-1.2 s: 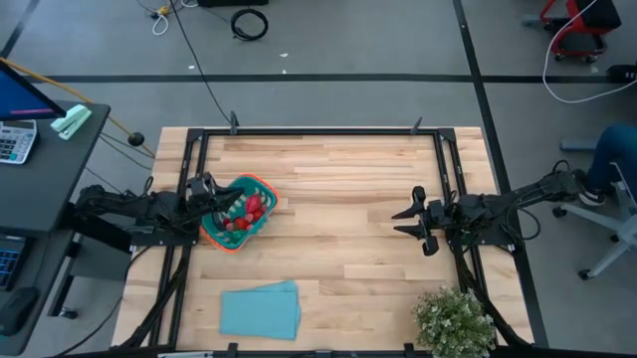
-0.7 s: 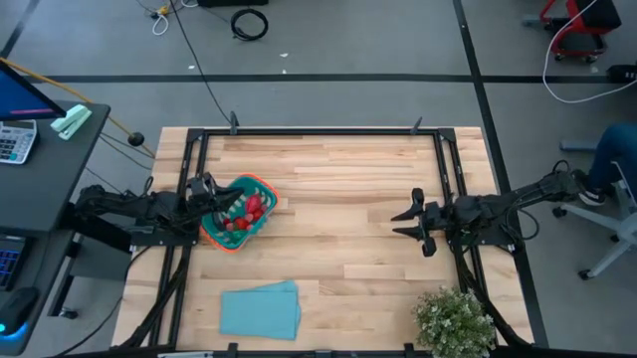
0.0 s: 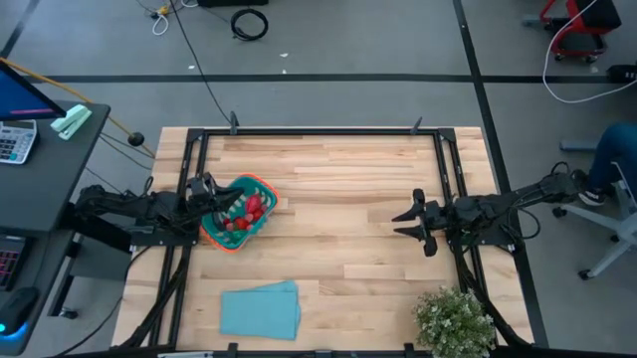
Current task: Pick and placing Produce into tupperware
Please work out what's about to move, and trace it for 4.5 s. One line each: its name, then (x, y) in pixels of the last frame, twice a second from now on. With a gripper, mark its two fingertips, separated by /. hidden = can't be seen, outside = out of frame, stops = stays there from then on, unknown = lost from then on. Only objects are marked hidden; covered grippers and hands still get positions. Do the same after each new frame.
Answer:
robot's right gripper: (393, 230)/(392, 221) (403, 222)/(401, 212) stops

